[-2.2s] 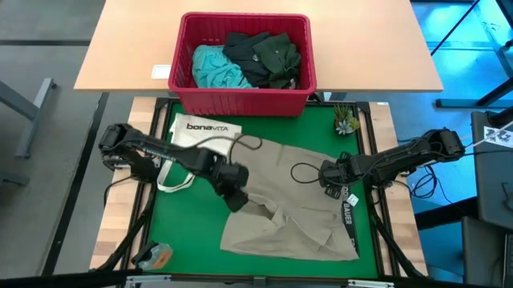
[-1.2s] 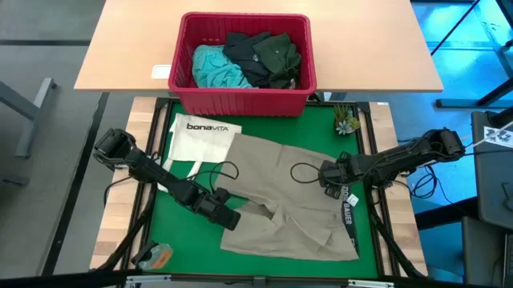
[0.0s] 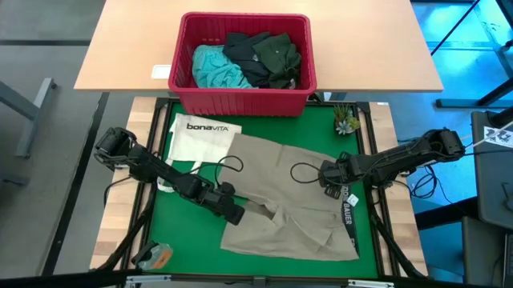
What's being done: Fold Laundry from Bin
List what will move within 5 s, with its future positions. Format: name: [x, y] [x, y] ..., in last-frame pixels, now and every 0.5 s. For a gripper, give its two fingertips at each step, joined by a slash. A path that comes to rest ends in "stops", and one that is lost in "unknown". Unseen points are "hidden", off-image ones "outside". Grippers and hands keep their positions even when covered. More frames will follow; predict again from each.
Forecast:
left gripper: [237, 220]/[242, 210] [240, 219]/[244, 209] [241, 215]/[245, 207] [241, 210]/[243, 204] [240, 209]/[242, 205] [237, 212]/[239, 208] [225, 224]/[227, 220] [221, 228]/[223, 223] [219, 229]/[221, 221] [217, 216]/[219, 207] [222, 217]/[223, 208]

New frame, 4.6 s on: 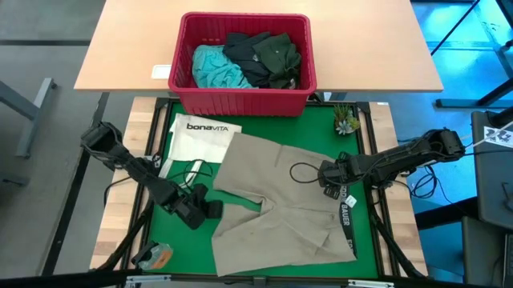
khaki shorts: [281, 206] [281, 206] [281, 206] [280, 205] [280, 205] [275, 201] [271, 195] stops
left gripper: [217, 213]/[219, 204] [223, 218]/[224, 209] [225, 216]/[226, 211] [224, 212]/[225, 208] [222, 207]/[223, 204] [212, 203]/[212, 200] [211, 198]/[212, 195] [208, 198]/[211, 190] [211, 216]/[217, 207] [215, 233]/[224, 224] [215, 247]/[226, 238]
right gripper: [329, 189]/[327, 185] [329, 189]/[327, 185] [329, 189]/[327, 185] [329, 189]/[327, 185] [329, 189]/[327, 185] [329, 188]/[327, 184] [328, 183]/[325, 179] [328, 183]/[324, 175] [331, 199]/[325, 191] [335, 215]/[326, 207] [339, 231]/[331, 222]

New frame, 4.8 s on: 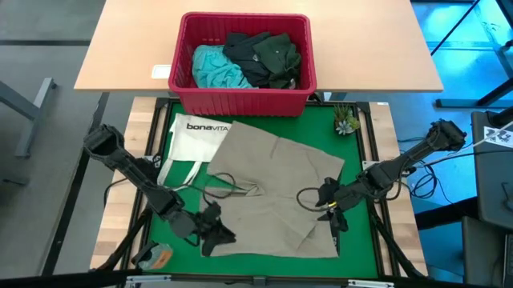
khaki shorts: [271, 194] [271, 194] [271, 194] [271, 194] [271, 195] [271, 196] [270, 196] [272, 196] [274, 196] [276, 179] [278, 172]
left gripper: [216, 244]/[228, 234] [213, 251]/[223, 243] [210, 256]/[219, 249] [207, 253]/[216, 247] [207, 252]/[213, 248] [208, 253]/[213, 250] [209, 255]/[213, 252] [211, 245]/[214, 243] [213, 228]/[216, 226] [224, 205]/[226, 202] [232, 183]/[234, 180]
right gripper: [337, 224]/[327, 216] [342, 241]/[336, 230] [345, 254]/[342, 242] [337, 254]/[335, 242] [334, 251]/[333, 242] [334, 250]/[333, 243] [334, 249]/[333, 245] [336, 243]/[335, 240] [339, 233]/[338, 230] [343, 201]/[343, 198] [345, 182]/[345, 178]

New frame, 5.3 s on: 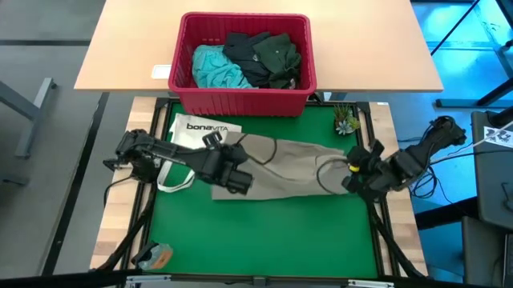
left gripper: [236, 166]/[237, 163] [238, 141]/[240, 138] [237, 145]/[239, 142] [237, 143]/[239, 139] [237, 141]/[240, 133] [240, 145]/[246, 136] [244, 172]/[252, 164] [240, 194]/[248, 185] [231, 196]/[238, 190] [229, 199]/[235, 193] [229, 202]/[235, 195]
right gripper: [345, 167]/[345, 164] [341, 163]/[340, 160] [337, 159]/[336, 155] [336, 153]/[335, 149] [336, 152]/[333, 144] [339, 154]/[333, 145] [337, 170]/[331, 162] [336, 186]/[329, 179] [335, 190]/[329, 183] [333, 188]/[328, 182] [332, 185]/[327, 180]

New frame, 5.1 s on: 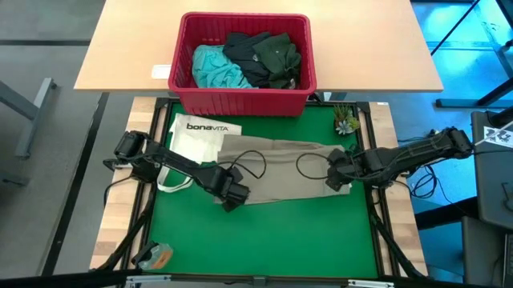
left gripper: [229, 202]/[236, 196] [238, 182]/[247, 175] [243, 166]/[252, 158] [243, 161]/[250, 155] [240, 156]/[246, 150] [240, 163]/[249, 156] [239, 169]/[247, 162] [235, 169]/[242, 163] [232, 168]/[239, 161] [233, 166]/[241, 159] [238, 158]/[246, 152]
right gripper: [332, 185]/[326, 179] [327, 178]/[319, 171] [322, 168]/[314, 161] [322, 164]/[315, 158] [322, 163]/[317, 158] [324, 159]/[316, 152] [325, 164]/[318, 157] [325, 166]/[319, 160] [325, 167]/[318, 161] [325, 166]/[317, 159] [319, 158]/[311, 151]

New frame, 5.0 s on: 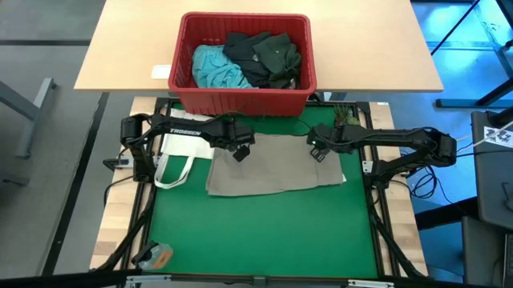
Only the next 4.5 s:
khaki shorts: [275, 163] [275, 163] [275, 162] [276, 162] [276, 162] [276, 162] [276, 165] [276, 172] [275, 178] [275, 178]
left gripper: [238, 158]/[246, 152] [235, 152]/[242, 145] [235, 152]/[242, 144] [235, 151]/[242, 143] [234, 169]/[241, 162] [233, 187]/[240, 181] [233, 203]/[239, 197] [235, 218]/[241, 212] [236, 222]/[243, 217] [236, 206]/[245, 200]
right gripper: [319, 158]/[311, 151] [315, 162]/[308, 154] [315, 158]/[308, 152] [316, 155]/[309, 149] [319, 168]/[312, 163] [321, 182]/[316, 177] [323, 189]/[318, 184] [323, 187]/[318, 182] [321, 188]/[316, 182] [317, 193]/[310, 186]

